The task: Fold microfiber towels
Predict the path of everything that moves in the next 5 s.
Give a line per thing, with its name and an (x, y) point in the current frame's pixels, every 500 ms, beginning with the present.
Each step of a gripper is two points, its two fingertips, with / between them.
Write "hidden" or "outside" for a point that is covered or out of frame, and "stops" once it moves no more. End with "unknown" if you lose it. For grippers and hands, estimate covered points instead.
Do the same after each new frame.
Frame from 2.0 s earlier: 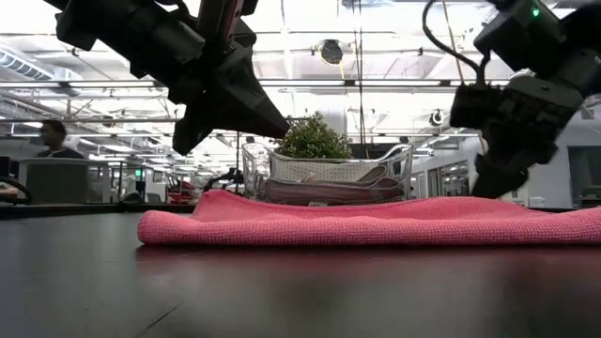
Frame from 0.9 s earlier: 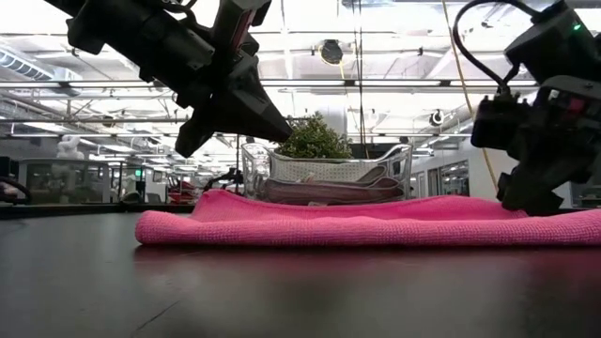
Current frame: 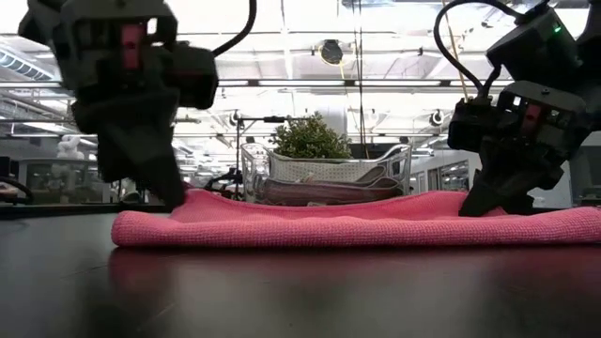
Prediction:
pink microfiber towel: (359, 222) (364, 223) (373, 222) (396, 208) (406, 212) (402, 199) (370, 197) (344, 200) (370, 197) (388, 208) (381, 220)
robot's left gripper: (182, 201)/(182, 198) (184, 243)/(186, 242) (202, 244)/(204, 242) (218, 238)/(220, 236) (236, 230)/(238, 228) (240, 229)/(242, 227) (243, 228)/(245, 226) (243, 227)/(245, 226) (241, 228)/(243, 226) stops
robot's right gripper: (494, 249)/(493, 253) (494, 251)/(494, 251) (497, 246)/(497, 246) (443, 159)/(444, 159) (462, 182)/(462, 182) (432, 141)/(432, 141) (377, 151)/(377, 151) (287, 161)/(287, 161) (347, 136)/(347, 138) (428, 132)/(430, 134) (454, 150)/(457, 154)

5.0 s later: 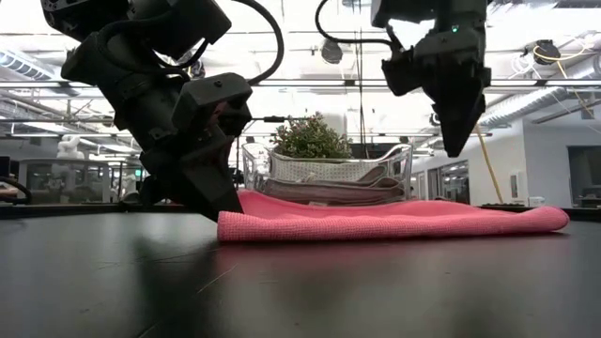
pink microfiber towel: (381, 220) (381, 223) (380, 224) (377, 223) (377, 224) (377, 224) (377, 225) (383, 223) (389, 221) (395, 220) (398, 222)
robot's left gripper: (239, 230)/(241, 228) (237, 231)/(239, 229) (238, 203)/(240, 200) (212, 219)/(213, 217) (216, 219)/(218, 217) (215, 220)/(218, 217) (215, 221)/(217, 218) (239, 193)/(241, 189) (200, 231)/(202, 229) (207, 225)/(209, 223) (231, 123)/(232, 119)
robot's right gripper: (452, 151)/(455, 155) (499, 220)/(499, 222) (547, 231)/(546, 235) (501, 140)/(502, 150) (498, 179)/(497, 192) (506, 229)/(501, 240) (492, 233)/(490, 238) (494, 238)/(494, 238) (498, 236)/(498, 236) (486, 198)/(486, 198) (493, 207)/(493, 207)

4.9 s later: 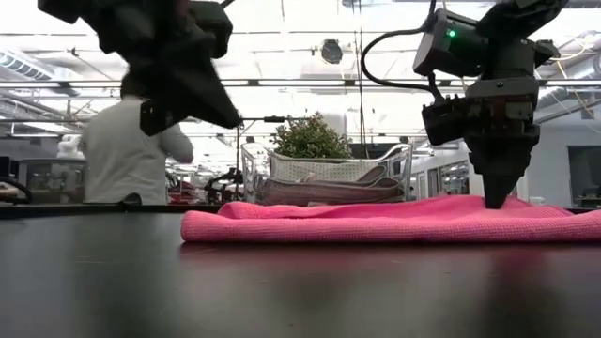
pink microfiber towel: (398, 222) (398, 222) (396, 221) (394, 220) (394, 220) (398, 222) (406, 209) (415, 197) (395, 178) (349, 171) (314, 175)
robot's left gripper: (236, 123)/(238, 119) (231, 191)/(232, 188) (245, 209)/(247, 208) (259, 178)/(260, 175) (229, 197)/(230, 195) (236, 238)/(238, 235) (230, 239)/(231, 236) (249, 231)/(251, 229) (262, 227)/(264, 225) (274, 216)/(276, 214) (260, 227)/(261, 225)
robot's right gripper: (493, 206)/(493, 206) (490, 206)/(490, 206) (490, 205)/(490, 205) (491, 206)/(491, 206) (492, 206)/(492, 206) (493, 206)/(493, 206) (496, 207)/(496, 207) (445, 149)/(445, 149) (378, 113)/(378, 113) (296, 134)/(297, 134) (257, 105)/(259, 112)

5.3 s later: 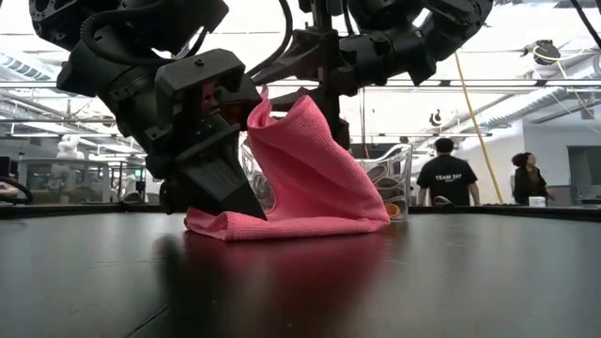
pink microfiber towel: (304, 182) (295, 182) (276, 214) (260, 216) (257, 217) (260, 218) (296, 216) (310, 215) (308, 215) (359, 215) (427, 215)
robot's left gripper: (261, 226)/(262, 224) (250, 233)/(251, 230) (236, 229)/(238, 227) (172, 181)/(172, 177) (181, 177)/(183, 176) (161, 238)/(163, 237) (179, 241)/(182, 238) (175, 172)/(175, 171) (193, 174)/(194, 174) (226, 254)/(226, 254) (303, 229)/(304, 228)
robot's right gripper: (254, 89)/(259, 108) (268, 31)/(271, 60) (265, 64)/(269, 89) (310, 120)/(314, 141) (314, 126)/(317, 146) (334, 128)/(336, 150) (387, 127)/(384, 148) (480, 117)/(467, 144) (482, 146)/(482, 182) (430, 113)/(430, 149) (420, 110)/(420, 146)

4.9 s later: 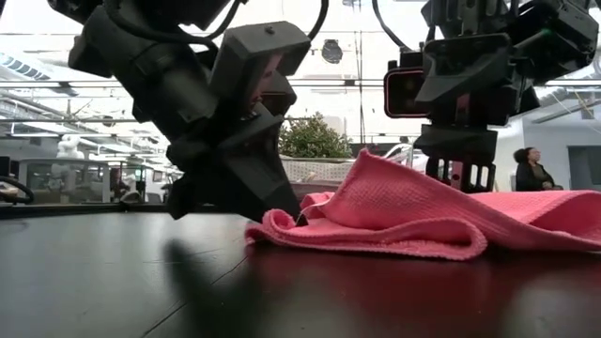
pink microfiber towel: (427, 215) (427, 215) (427, 215) (419, 214) (408, 213) (404, 213) stops
robot's left gripper: (301, 229)/(302, 228) (304, 228)/(304, 228) (304, 227)/(305, 226) (305, 226)/(305, 226) (320, 210)/(322, 209) (314, 217)/(315, 216) (334, 104)/(335, 104) (371, 74)/(372, 65) (393, 101)/(387, 97) (405, 132)/(398, 130) (399, 195)/(398, 206)
robot's right gripper: (420, 108)/(420, 145) (402, 121)/(401, 125) (384, 160)/(384, 160) (396, 221)/(396, 221) (347, 209)/(347, 209) (381, 117)/(381, 117) (408, 130)/(408, 130) (449, 80)/(449, 80) (454, 55)/(454, 55) (456, 65)/(456, 65) (453, 62)/(453, 62)

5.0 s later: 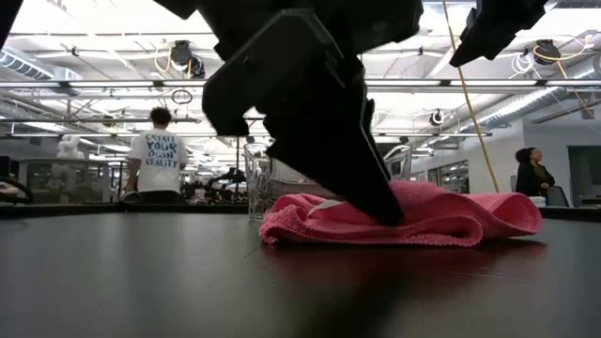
pink microfiber towel: (402, 216) (404, 212) (379, 197) (330, 192) (266, 197) (223, 209) (214, 215) (213, 215) (214, 216) (222, 216) (318, 216)
robot's left gripper: (399, 195)/(398, 206) (407, 184)/(413, 185) (357, 161)/(357, 161) (277, 147)/(277, 147) (234, 130)/(234, 130) (172, 173)/(171, 173) (169, 183)/(149, 184) (184, 148)/(167, 150) (149, 95)/(145, 98) (131, 90)/(134, 92) (206, 81)/(219, 76)
robot's right gripper: (453, 62)/(453, 62) (454, 62)/(454, 62) (454, 62)/(454, 62) (454, 62)/(454, 62) (445, 107)/(445, 107) (429, 80)/(429, 80) (432, 85)/(432, 85) (406, 85)/(406, 85) (295, 172)/(295, 172) (315, 231)/(315, 231) (419, 197)/(419, 197)

